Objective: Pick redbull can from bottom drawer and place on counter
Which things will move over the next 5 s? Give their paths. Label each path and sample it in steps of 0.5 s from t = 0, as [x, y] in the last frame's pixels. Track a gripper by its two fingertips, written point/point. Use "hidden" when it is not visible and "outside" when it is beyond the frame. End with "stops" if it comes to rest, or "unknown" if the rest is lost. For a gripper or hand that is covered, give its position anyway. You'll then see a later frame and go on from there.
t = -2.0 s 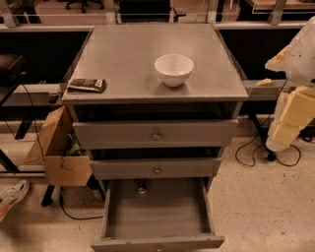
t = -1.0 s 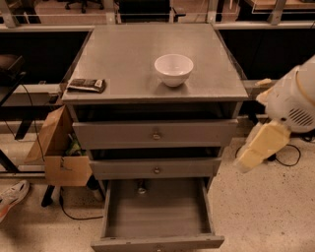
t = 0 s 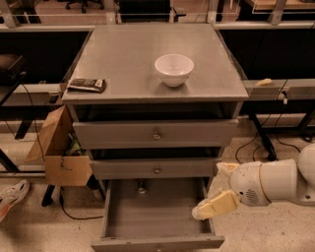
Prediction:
gripper: [194, 214]/[218, 165] [194, 214]/[217, 166] [183, 208]/[208, 166] [166, 202]/[195, 166] [155, 200]/[185, 173] [151, 202]/[182, 175] [140, 206]/[173, 181] [125, 210]/[161, 188] [109, 215]/[148, 195] [107, 212]/[147, 196] [105, 210]/[147, 197]

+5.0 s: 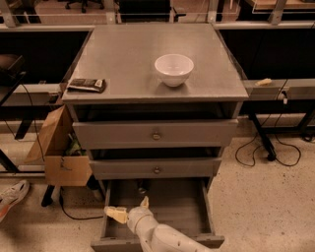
gripper: [105, 210]/[147, 197] [103, 210]/[144, 197] [104, 207]/[144, 198] [105, 202]/[145, 197] [107, 195]/[146, 193] [111, 189]/[148, 189] [118, 183]/[153, 187] [122, 183]/[156, 187] [124, 183]/[157, 187] [120, 183]/[154, 187] [117, 184]/[150, 187]

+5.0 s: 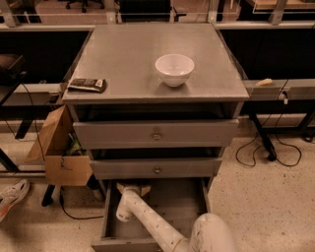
redbull can: [142, 186] [142, 186] [142, 186] [143, 185] [146, 185] [149, 184] [153, 186] [161, 187] [172, 188] [179, 190] [185, 192]
gripper: [117, 184]/[150, 187] [123, 183]/[154, 188] [129, 182]/[157, 189] [135, 182]/[159, 190] [139, 183]/[157, 188] [142, 184]/[156, 187] [147, 188]/[158, 190] [155, 191]/[166, 192] [165, 193]/[178, 194] [173, 196]/[186, 196] [181, 201]/[193, 197]

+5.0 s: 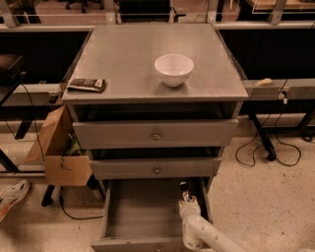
redbull can: [185, 192] [195, 193] [199, 192] [204, 193] [217, 197] [228, 199] [237, 192] [244, 188] [264, 173] [287, 150] [293, 116]
gripper: [181, 201]/[193, 197] [193, 203]/[204, 197] [197, 203]/[209, 196] [203, 204]/[214, 197] [219, 208]/[228, 201] [233, 210]/[242, 202] [242, 206]/[253, 196] [248, 202]/[260, 192] [267, 192]/[282, 179] [286, 172]/[306, 156] [291, 140]/[313, 122]

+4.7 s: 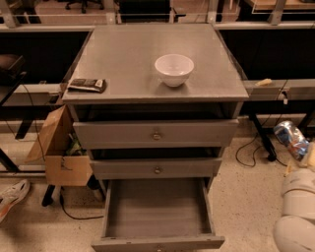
redbull can: [292, 141] [293, 104] [288, 65] [286, 62] [273, 46] [256, 24] [242, 20] [233, 29] [226, 41] [220, 42] [215, 44]
gripper: [290, 163]/[312, 147] [291, 128]/[313, 110] [286, 92]/[312, 70] [284, 88]/[310, 67] [274, 71]/[297, 49] [259, 47]/[278, 25] [249, 41]/[266, 18] [242, 48]/[256, 25] [235, 59]/[247, 35] [233, 59]/[240, 35] [229, 59]/[234, 36]

